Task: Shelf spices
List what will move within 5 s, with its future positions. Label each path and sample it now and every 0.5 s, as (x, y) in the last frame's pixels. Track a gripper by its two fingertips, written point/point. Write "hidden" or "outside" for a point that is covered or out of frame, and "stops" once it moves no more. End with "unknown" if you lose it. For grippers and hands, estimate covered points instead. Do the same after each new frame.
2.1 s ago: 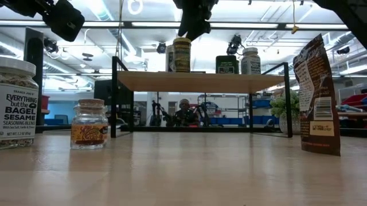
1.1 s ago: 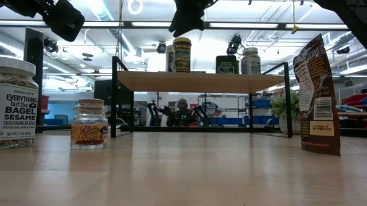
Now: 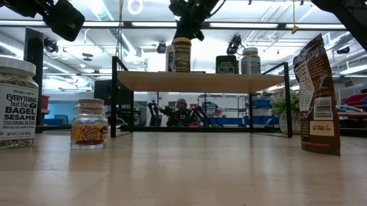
robot's right gripper: (172, 47)/(172, 47) (176, 50)/(176, 50) (177, 54)/(177, 54) (173, 52)/(173, 52) (171, 47)/(172, 47) (171, 43)/(171, 43) (173, 44)/(173, 44) (170, 47)/(170, 47) (180, 34)/(180, 34) outside (225, 7)/(225, 7)

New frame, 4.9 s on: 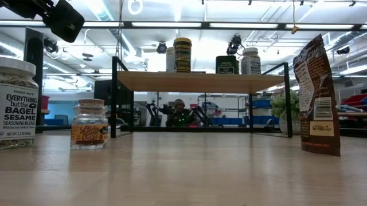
bagel sesame seasoning jar: (15, 103) (15, 103) (15, 103) (15, 103) (15, 103) (15, 103) (15, 103) (15, 103) (15, 103) (16, 103) (28, 86)
robot's left gripper: (78, 16)/outside outside outside (108, 12)/outside (107, 24)/outside (92, 26)/outside (54, 42)/(70, 23) (18, 50)/(40, 36) (5, 67)/(28, 57) (1, 87)/(24, 80) (3, 92)/(17, 88)
robot's right gripper: outside outside outside outside outside (164, 18)/(164, 18) (173, 15)/(173, 15) outside outside outside outside

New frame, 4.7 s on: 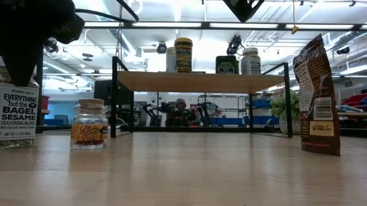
bagel sesame seasoning jar: (16, 103) (35, 74) (55, 46) (75, 23) (101, 26) (114, 28) (113, 28) (128, 25) (128, 25) (129, 25) (129, 28)
robot's left gripper: (1, 93)/(22, 88) (4, 91)/(16, 87) (15, 58)/(27, 51) (74, 10)/outside (96, 18)/(113, 7) (105, 22)/(122, 10) (102, 22)/(119, 11) (118, 19)/(135, 5) (119, 19)/(135, 6) (122, 21)/(138, 7) (123, 20)/outside
robot's right gripper: outside outside outside outside outside/(140, 12) (117, 11)/(131, 25) (123, 20)/(138, 30) (119, 15)/(132, 28) stops

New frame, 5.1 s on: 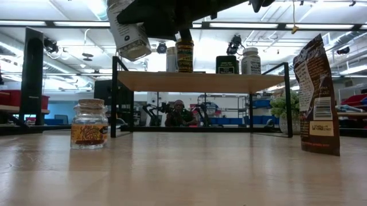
bagel sesame seasoning jar: (128, 29) (158, 30) (189, 31) (224, 38) (243, 50) (250, 53) (257, 56) stops
robot's left gripper: (125, 14)/outside outside (101, 18)/(110, 4) (140, 18)/(143, 3) (149, 45)/(148, 36) (145, 48)/(139, 36) (146, 50)/(140, 39) stops
robot's right gripper: (120, 17)/(131, 30) (137, 28)/(149, 35) (178, 32)/(192, 34) (214, 38)/(228, 40) (236, 50)/(250, 50) (246, 62)/(261, 62) (250, 62)/(265, 61) (249, 60)/(266, 58) (245, 45)/(264, 43) (249, 23)/(267, 25) (241, 26)/(243, 26)

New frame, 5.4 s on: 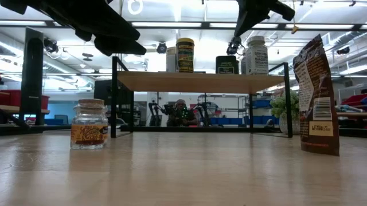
robot's left gripper: (145, 51)/(137, 36) (143, 53)/(136, 39) (143, 54)/(136, 39) (143, 54)/(135, 39) (142, 56)/(134, 42) (148, 42)/(142, 22) (155, 24)/outside (157, 17)/outside (157, 15)/outside (158, 16)/outside outside
robot's right gripper: (236, 36)/(236, 36) (248, 45)/(248, 45) (253, 46)/(253, 46) (253, 47)/(253, 47) (250, 39)/(250, 39) (246, 22)/(246, 22) (254, 3)/(255, 4) (278, 2)/(279, 2) outside (336, 15)/(335, 16) (337, 26)/(337, 26)

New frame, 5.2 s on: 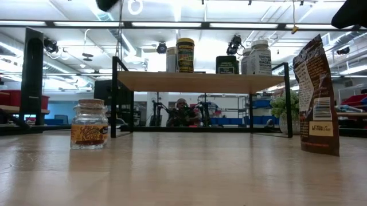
green-labelled spice bottle: hidden hidden hidden hidden hidden hidden (21, 27) (93, 34) (150, 44) (149, 50) (148, 55)
robot's left gripper: outside outside outside outside outside outside (24, 12)/outside (141, 14)/(141, 2) (147, 44)/(148, 38) (142, 55)/(143, 51) (145, 55)/(147, 50)
robot's right gripper: (337, 25)/(337, 26) (340, 26)/(340, 27) (347, 26)/(347, 27) (350, 26)/(350, 26) (351, 24)/(351, 25) (353, 23)/(352, 24) (353, 18)/(352, 20) (353, 16)/(352, 17) (353, 15)/(352, 16) (347, 15)/(347, 16) (346, 10)/(346, 11)

